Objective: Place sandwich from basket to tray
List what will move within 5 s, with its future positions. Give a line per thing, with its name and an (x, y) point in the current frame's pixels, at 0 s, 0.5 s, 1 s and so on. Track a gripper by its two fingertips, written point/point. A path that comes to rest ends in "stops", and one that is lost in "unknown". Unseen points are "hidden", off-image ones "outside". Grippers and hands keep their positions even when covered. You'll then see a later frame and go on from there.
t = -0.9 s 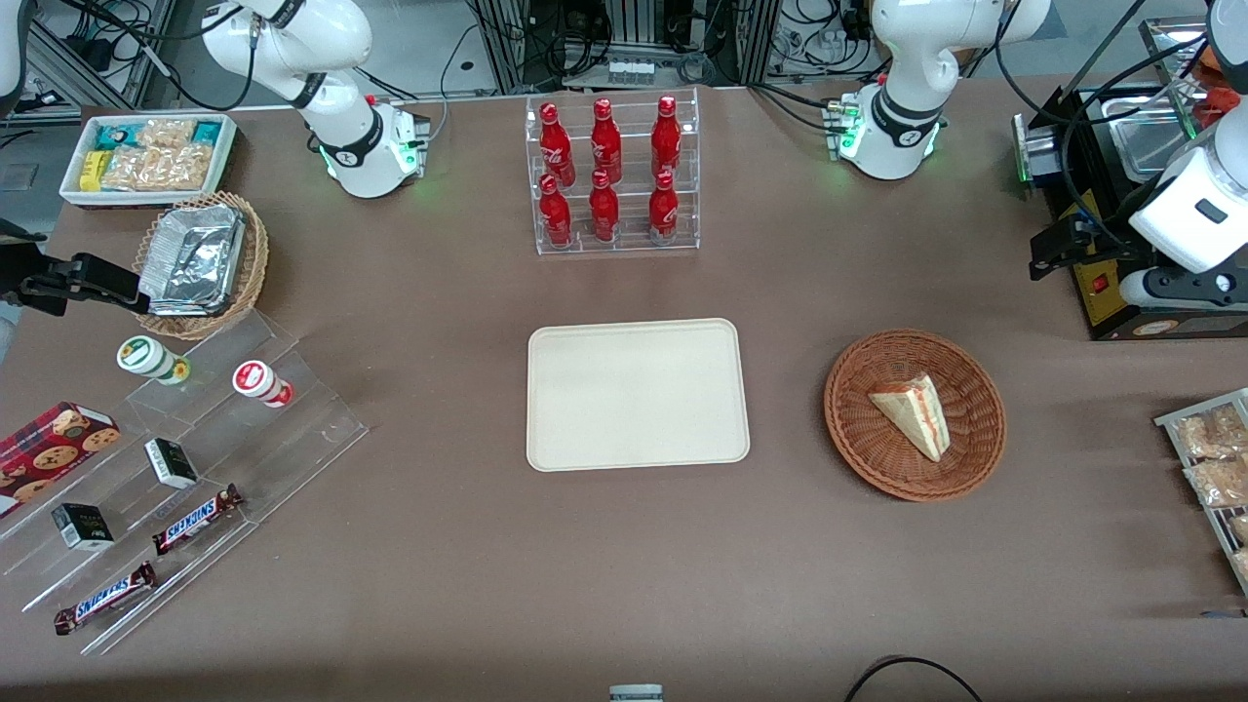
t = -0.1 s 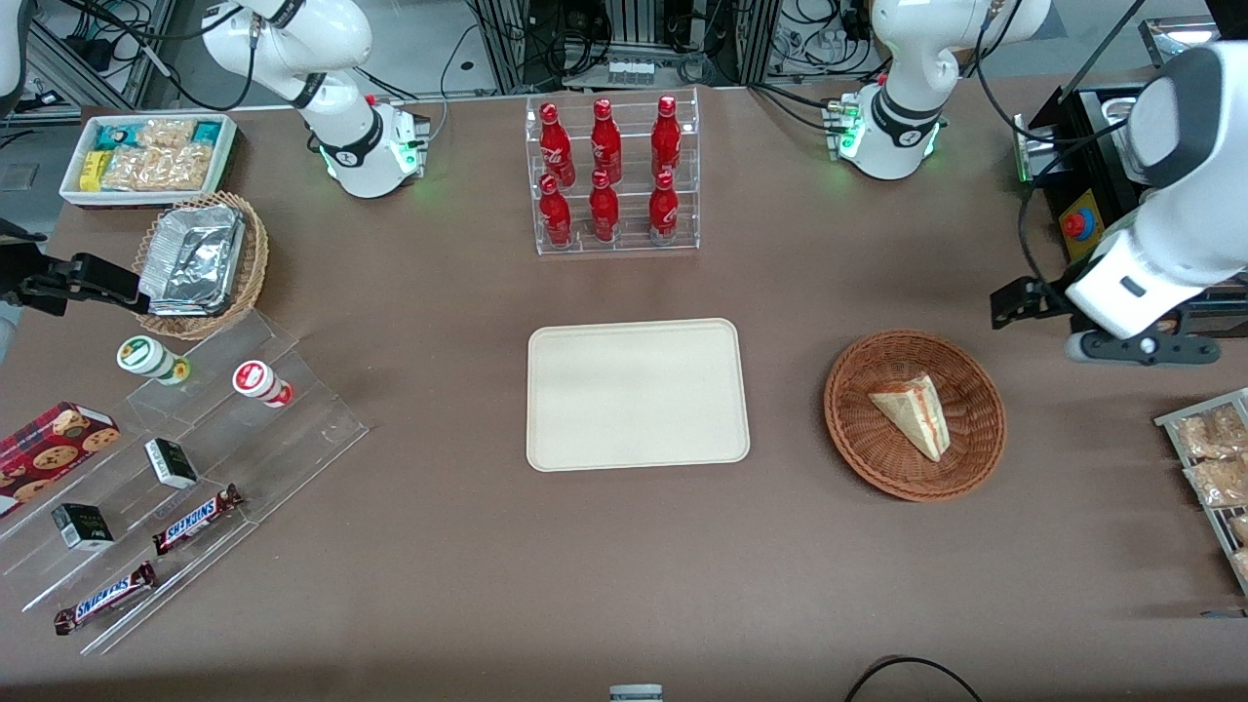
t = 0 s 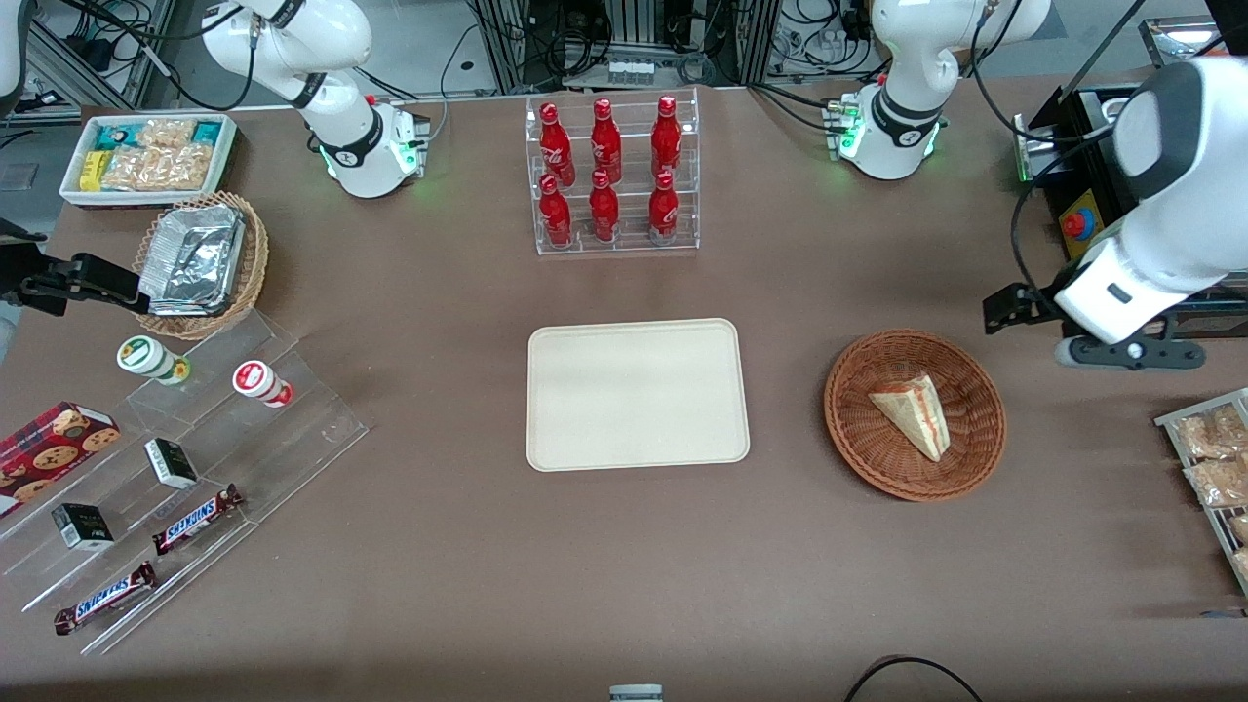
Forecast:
triangular sandwich: (915, 413) (915, 413) (915, 413) (915, 413) (915, 413) (915, 413) (892, 411) (869, 408) (846, 406) (752, 410) (677, 404)
gripper: (991, 327)/(1062, 330) (953, 353)/(1016, 355) (936, 372)/(991, 359) (918, 399)/(958, 367) (907, 400)/(944, 366) (901, 404)/(936, 370) (900, 403)/(916, 384) (914, 394)/(920, 387) (852, 384)/(860, 380) (746, 376)/(755, 373) (661, 372)/(669, 369)

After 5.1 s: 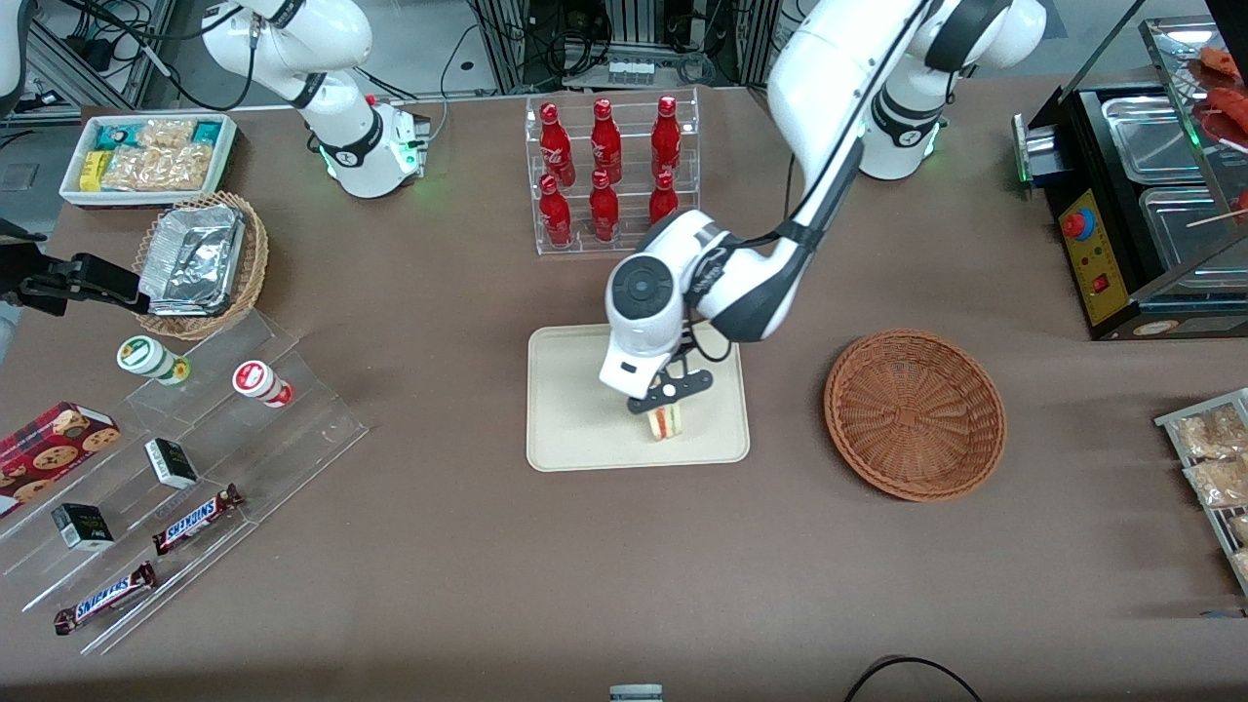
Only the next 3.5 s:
gripper: (650, 371)/(659, 368) (637, 369)/(645, 366) (631, 378)/(646, 371) (611, 385)/(658, 363) (631, 364)/(688, 348) (738, 361)/(803, 346) (881, 367)/(950, 353) (973, 321)/(1046, 317)

